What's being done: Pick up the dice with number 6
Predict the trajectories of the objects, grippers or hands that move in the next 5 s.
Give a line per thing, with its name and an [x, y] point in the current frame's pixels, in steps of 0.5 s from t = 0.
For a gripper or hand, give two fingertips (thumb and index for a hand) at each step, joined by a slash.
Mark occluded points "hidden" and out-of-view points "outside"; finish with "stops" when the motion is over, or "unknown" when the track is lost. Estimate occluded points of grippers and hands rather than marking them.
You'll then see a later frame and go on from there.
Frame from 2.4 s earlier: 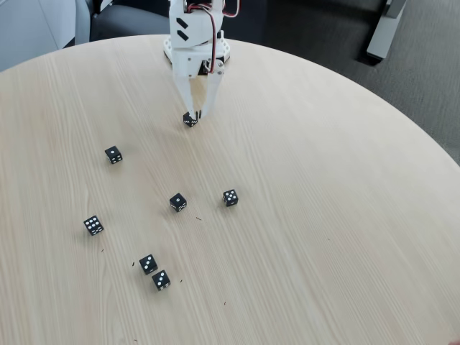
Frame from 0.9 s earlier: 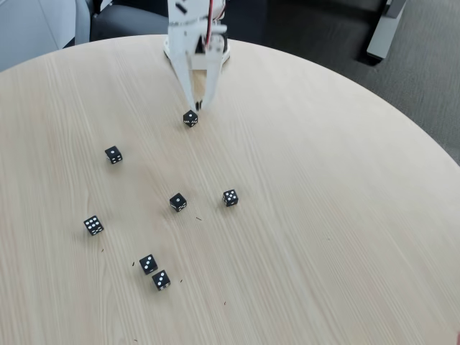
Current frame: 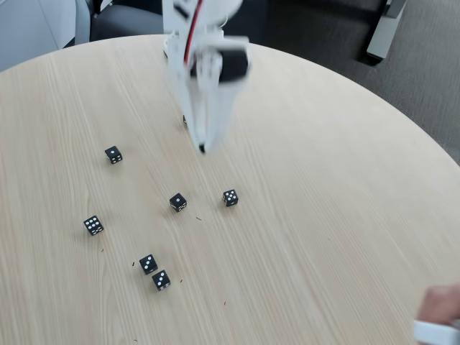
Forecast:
black die showing six: [93, 226] [93, 226] [93, 226] [93, 226] [93, 226] [93, 226] [93, 226] [93, 226] [89, 223] [84, 219] [79, 216]
white robot gripper: [201, 152]/[205, 152] [174, 169]/[186, 181] [148, 187]/[167, 209] [120, 198]/[139, 225] [90, 204]/[107, 232] [85, 205]/[104, 233] [87, 206]/[108, 232] [89, 207]/[111, 231] [84, 205]/[105, 228] [78, 201]/[96, 224] [72, 198]/[87, 221]
human hand: [440, 344]/[418, 327] [417, 322]/[396, 302] [395, 300]/[373, 277] [388, 284]/[365, 259] [391, 271]/[368, 247] [397, 270]/[373, 248] [404, 273]/[378, 252] [411, 276]/[384, 256] [413, 276]/[388, 257] [414, 275]/[390, 256] [415, 275]/[393, 256]

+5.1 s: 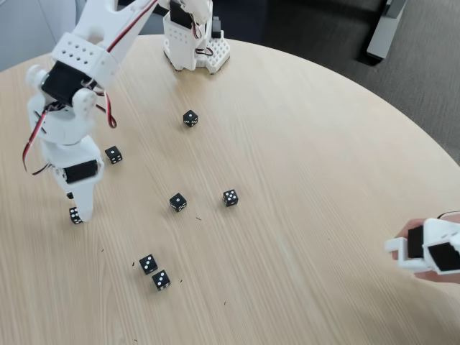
black die showing six: [78, 215] [71, 211] [71, 211] [72, 209] [73, 206] [74, 203] [74, 203] [74, 203] [74, 202] [76, 199] [125, 168]
white robot gripper: [70, 198]/[86, 220] [70, 198]/[83, 214] [71, 197]/[85, 223] [71, 197]/[80, 224] [71, 196]/[75, 218] [71, 196]/[70, 211] [71, 196]/[75, 215] [71, 196]/[81, 219] [70, 196]/[80, 215] [72, 193]/[82, 209] [118, 165]/[134, 176]
human hand: [415, 275]/[394, 256] [413, 277]/[392, 259] [407, 276]/[381, 254] [417, 264]/[398, 236] [417, 265]/[403, 236] [417, 266]/[408, 236] [414, 268]/[402, 242] [412, 270]/[395, 248] [409, 275]/[398, 251] [416, 293]/[409, 262] [431, 315]/[422, 277]

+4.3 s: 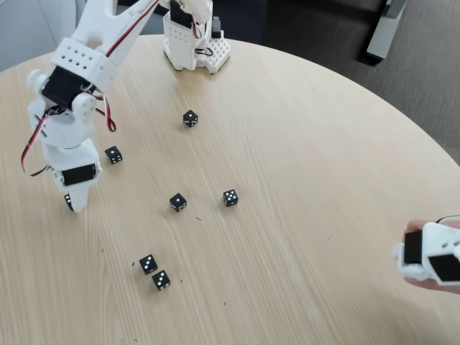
black die showing six: [73, 202] [81, 194] [190, 128] [200, 124] [205, 129] [206, 127] [205, 119] [204, 113] stops
white robot gripper: [70, 196]/[78, 211] [76, 189]/[88, 205] [181, 130]/[201, 134] [191, 128]/[211, 128] [195, 133]/[215, 131] [196, 132]/[216, 129] [195, 124]/[215, 121] [195, 118]/[214, 116] stops
human hand: [405, 279]/[400, 252] [431, 315]/[422, 277] outside outside outside outside outside outside outside outside outside

